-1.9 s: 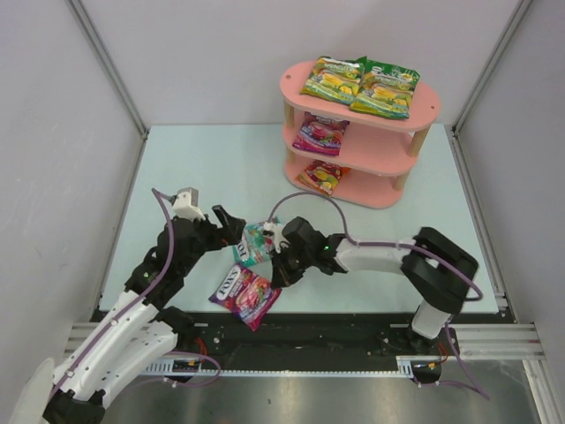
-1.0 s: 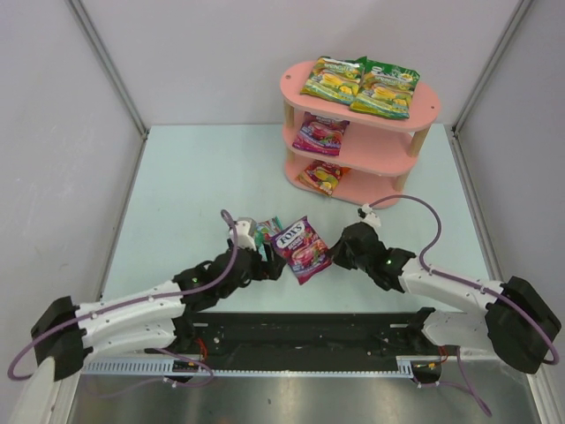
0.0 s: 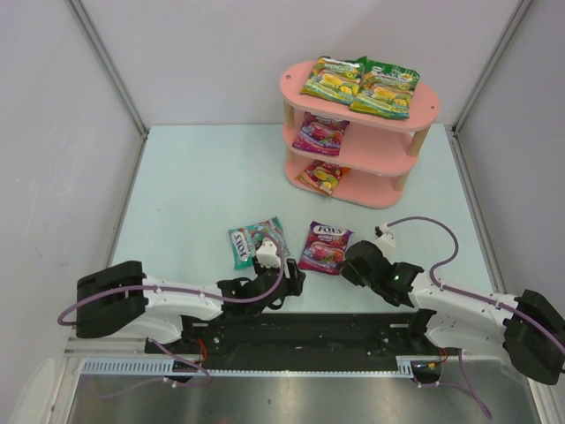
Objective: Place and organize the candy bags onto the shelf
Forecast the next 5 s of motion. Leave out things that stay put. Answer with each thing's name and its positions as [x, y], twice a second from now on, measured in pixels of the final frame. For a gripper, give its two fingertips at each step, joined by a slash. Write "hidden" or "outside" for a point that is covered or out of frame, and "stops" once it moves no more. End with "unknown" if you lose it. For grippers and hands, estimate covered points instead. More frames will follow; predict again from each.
robot's left gripper: [283, 271]/[304, 273] [286, 264]/[306, 267] [286, 262]/[302, 266] [294, 265]/[303, 267] [300, 266]/[300, 266] [312, 267]/[312, 267] [316, 264]/[316, 264] [319, 262]/[319, 262] [321, 260]/[321, 260] stops
robot's right gripper: [339, 266]/[339, 266] [334, 271]/[334, 271] [331, 277]/[331, 277] [330, 277]/[330, 277] [328, 276]/[329, 277] [339, 270]/[351, 277] [347, 258]/[361, 263] [348, 256]/[361, 261] [349, 259]/[355, 261] stops

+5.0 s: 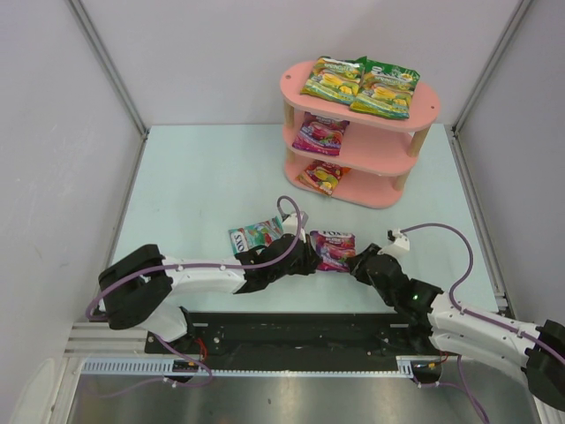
purple Fox's berries candy bag: [333, 252] [333, 253] [340, 231] [351, 203] [364, 175] [370, 156] [368, 148] stops
robot's left gripper: [322, 259]/[322, 259] [322, 260]/[322, 260] [328, 243]/[328, 243] [333, 215]/[333, 215] [348, 184]/[348, 184] [354, 161]/[354, 161] [347, 154]/[347, 154] [348, 152]/[348, 152] [337, 155]/[350, 159] [321, 181]/[334, 187] [259, 240]/[273, 238]
robot's right gripper: [349, 259]/[354, 261] [351, 260]/[351, 260] [358, 239]/[358, 239] [365, 215]/[365, 215] [378, 186]/[378, 186] [384, 164]/[384, 164] [378, 154]/[378, 154] [378, 152]/[383, 153] [377, 149]/[391, 154] [381, 162]/[395, 166] [299, 235]/[312, 232]

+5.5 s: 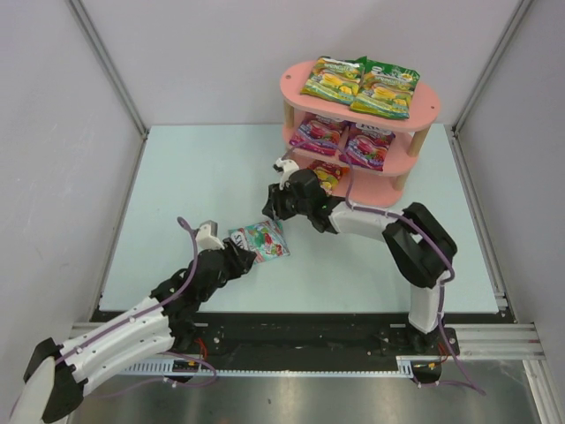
teal Fox's candy bag: [259, 243] [259, 243] [261, 256] [270, 265] [281, 266] [283, 265] [283, 265] [284, 265] [287, 266] [290, 268] [308, 255]
robot's left gripper: [245, 256]/[254, 253] [242, 266]/[255, 262] [240, 271]/[257, 265] [246, 267]/[261, 262] [264, 261]/[280, 258] [261, 281]/[278, 281] [250, 279]/[267, 277] [256, 279]/[272, 278] [267, 281]/[275, 280] [276, 282]/[279, 281] [287, 277]/[290, 278]
robot's right gripper: [264, 211]/[271, 208] [264, 218]/[264, 218] [276, 241]/[276, 241] [288, 267]/[288, 267] [320, 269]/[331, 266] [296, 269]/[312, 267] [293, 269]/[308, 272] [289, 275]/[304, 278] [294, 278]/[306, 280] [299, 282]/[309, 284] [312, 275]/[312, 275]

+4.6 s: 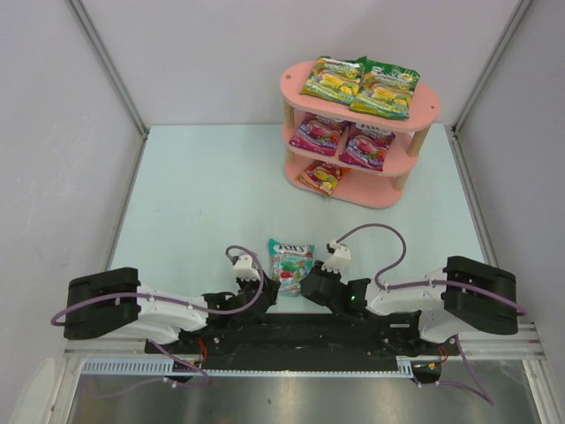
teal Fox's candy bag: [290, 268] [313, 252] [347, 221] [363, 200] [365, 190] [365, 185] stops
robot's left gripper: [276, 282]/[279, 281] [298, 270]/[302, 270] [335, 237]/[338, 237] [350, 206]/[353, 207] [350, 190]/[353, 191] [349, 188]/[352, 188] [344, 189]/[354, 192] [340, 181]/[352, 185] [322, 190]/[335, 195] [287, 211]/[308, 215] [237, 236]/[264, 236]
robot's right gripper: [303, 282]/[306, 283] [322, 267]/[322, 267] [365, 236]/[365, 236] [375, 210]/[375, 210] [373, 195]/[373, 195] [372, 192]/[372, 192] [373, 191]/[373, 191] [375, 190]/[377, 191] [374, 194]/[385, 200] [379, 189]/[402, 202] [388, 221]/[412, 232]

